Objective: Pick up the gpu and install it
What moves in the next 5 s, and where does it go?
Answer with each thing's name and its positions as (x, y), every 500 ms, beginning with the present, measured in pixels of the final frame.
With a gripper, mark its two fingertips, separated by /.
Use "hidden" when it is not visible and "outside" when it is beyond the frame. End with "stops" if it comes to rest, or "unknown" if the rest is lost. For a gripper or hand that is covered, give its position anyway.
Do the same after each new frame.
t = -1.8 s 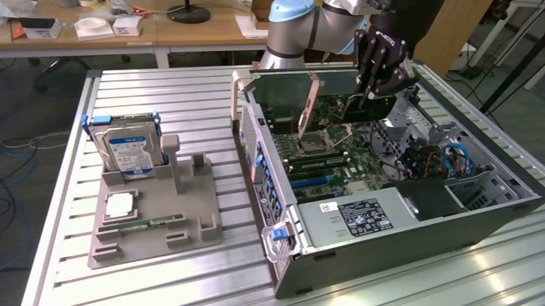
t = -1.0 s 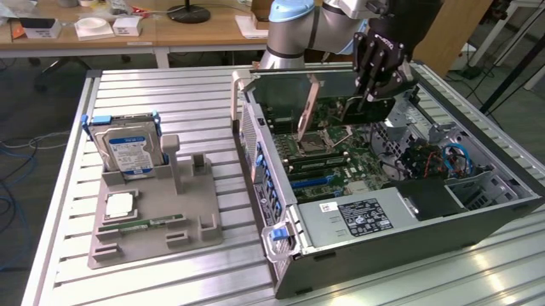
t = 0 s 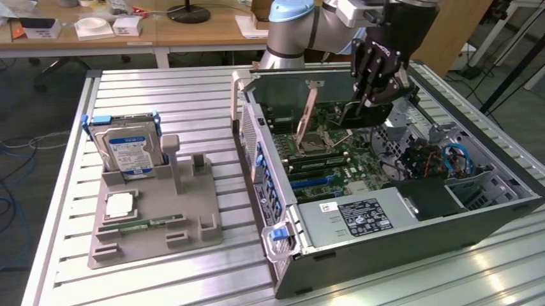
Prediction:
graphics card: (345, 114) (344, 117) (342, 120) (340, 123) (339, 125) (338, 128) (337, 130) (336, 132) (335, 134) stops
gripper: (355, 107)/(360, 114) (354, 110)/(359, 117) (353, 113)/(357, 119) (352, 116)/(356, 122) (350, 119)/(354, 125) (349, 122)/(353, 129) (347, 126)/(351, 132) (346, 128)/(349, 135) stops

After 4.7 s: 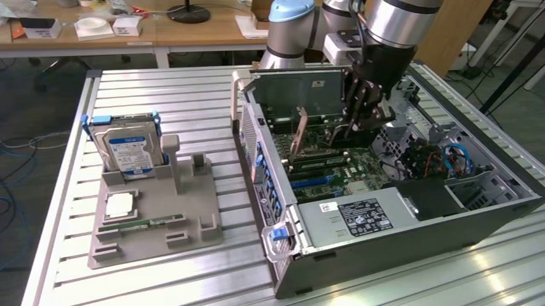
graphics card: (335, 136) (334, 137) (334, 138) (333, 139) (332, 141) (331, 143) (330, 144) (328, 146) (326, 148) (324, 150) (323, 152)
gripper: (345, 130)/(349, 136) (344, 131)/(348, 137) (344, 132)/(348, 138) (345, 133)/(348, 140) (344, 135)/(348, 141) (343, 137)/(347, 143) (342, 139)/(346, 146) (341, 141)/(344, 148) (339, 143)/(342, 150) (337, 145)/(340, 152) (334, 147)/(338, 154)

